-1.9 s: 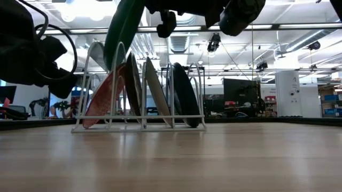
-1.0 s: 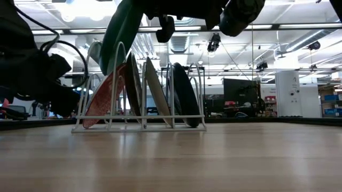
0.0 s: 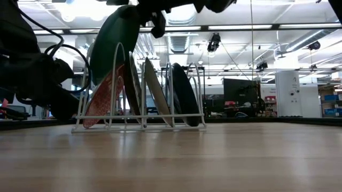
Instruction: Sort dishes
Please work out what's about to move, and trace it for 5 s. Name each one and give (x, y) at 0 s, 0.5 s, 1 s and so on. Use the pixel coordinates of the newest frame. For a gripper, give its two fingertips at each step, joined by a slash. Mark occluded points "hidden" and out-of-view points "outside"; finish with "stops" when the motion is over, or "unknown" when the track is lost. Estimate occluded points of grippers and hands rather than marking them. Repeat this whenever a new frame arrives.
large green plate: (115, 46) (117, 49) (119, 52) (120, 54) stops
robot's left gripper: (76, 106)/(76, 106) (78, 108)/(78, 108) (77, 108)/(77, 108) (75, 108)/(75, 108) (78, 108)/(78, 108) (79, 108)/(79, 108) (79, 107)/(79, 107) (78, 107)/(78, 107) (77, 111)/(77, 111) (77, 111)/(77, 111) (76, 114)/(76, 114)
robot's right gripper: (107, 5)/(115, 14) (111, 24)/(117, 30) (118, 24)/(131, 33) (128, 20)/(143, 29) (147, 31)/(159, 37) (126, 45)/(128, 46) (121, 49)/(121, 49) (122, 55)/(122, 55) (125, 54)/(125, 54) (147, 15)/(150, 19) (135, 10)/(146, 30)

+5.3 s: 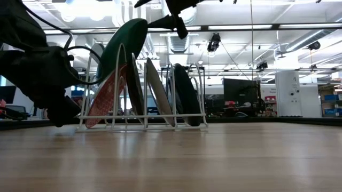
large green plate: (122, 54) (122, 57) (119, 58) (119, 58) (119, 58) (129, 48) (143, 28) (163, 18) (180, 30) (182, 31) (180, 26)
robot's left gripper: (72, 116)/(72, 116) (71, 116)/(71, 116) (71, 117)/(71, 117) (72, 117)/(72, 117) (73, 117)/(73, 117) (73, 117)/(73, 117) (70, 118)/(70, 118) (65, 114)/(65, 114) (53, 96)/(53, 96) (65, 63)/(65, 63) (81, 51)/(81, 51)
robot's right gripper: (134, 8)/(145, 27) (136, 23)/(140, 29) (129, 22)/(136, 33) (126, 23)/(136, 40) (128, 24)/(132, 31) (127, 19)/(127, 19) outside outside (173, 13)/(173, 13) (177, 15)/(177, 15) (177, 6)/(177, 6)

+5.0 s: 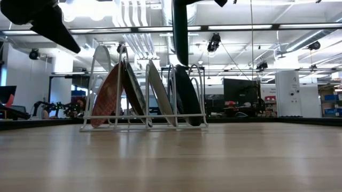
large green plate: (180, 26) (184, 20) (185, 27) (185, 28) (185, 29) (185, 29) (185, 29) (184, 30) stops
robot's left gripper: (81, 51)/(81, 51) (97, 64)/(97, 64) (102, 80)/(102, 80) (111, 83)/(111, 83) (113, 75)/(113, 75) (113, 70)/(113, 70) (115, 79)/(115, 79) (117, 77)/(117, 77) (117, 65)/(117, 65) (114, 59)/(114, 59) (107, 49)/(107, 49)
robot's right gripper: (177, 6)/(177, 6) outside (181, 3)/(181, 3) (182, 5)/(182, 5) (182, 5)/(182, 5) (182, 5)/(182, 5) (182, 5)/(182, 5) (181, 5)/(181, 5) (181, 6)/(181, 6) (182, 7)/(182, 7) (182, 8)/(182, 8)

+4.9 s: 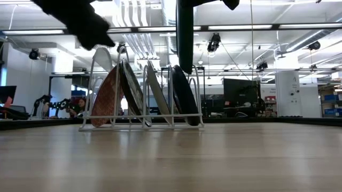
large green plate: (185, 32) (186, 33) (186, 32) (186, 32) (186, 33) (187, 33) (192, 27) (224, 29) (279, 53) (306, 88) (290, 108)
robot's left gripper: (114, 45)/(114, 45) (105, 67)/(105, 67) (110, 79)/(110, 79) (114, 73)/(114, 73) (112, 70)/(112, 70) (115, 72)/(115, 72) (114, 62)/(114, 62) (112, 41)/(112, 41) (97, 8)/(97, 8) outside outside
robot's right gripper: (182, 8)/(182, 8) (183, 9)/(183, 9) (183, 7)/(183, 7) (184, 8)/(184, 8) (184, 9)/(184, 9) (184, 9)/(184, 9) (193, 15)/(193, 15) outside (293, 23)/(293, 23) (306, 82)/(306, 82) (273, 109)/(273, 108)

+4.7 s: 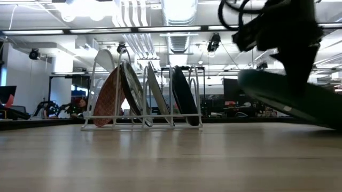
large green plate: (306, 100) (280, 114) (280, 120) stops
robot's right gripper: (299, 96)/(299, 96) (267, 110)/(270, 109) (262, 60)/(276, 65) outside (93, 51)/(109, 62) (93, 63)/(108, 81) (97, 69)/(104, 90) (105, 71)/(113, 90) (106, 75)/(114, 93) (107, 76)/(115, 93) (109, 79)/(115, 92)

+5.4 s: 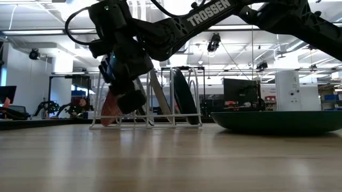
red patterned plate: (114, 97) (112, 97) (109, 97) (108, 92) (110, 87) (110, 86) (110, 86) (109, 85) (105, 84) (123, 95) (123, 95)
white wire dish rack: (146, 97) (141, 97) (139, 97) stops
robot's left gripper: outside outside outside outside (71, 5)/(71, 5) (75, 51)/(75, 51) (81, 62)/(82, 61) (86, 66)/(88, 67) (81, 59)/(83, 59) (83, 62)/(86, 63) (84, 54)/(87, 55)
robot's right gripper: (112, 84)/(114, 88) (111, 86)/(112, 86) (104, 72)/(104, 72) (103, 59)/(103, 60) (106, 51)/(106, 51) (104, 52)/(104, 52) (105, 52)/(105, 52) (102, 49)/(102, 49) (95, 37)/(95, 37) (95, 39)/(95, 39) (126, 28)/(126, 28)

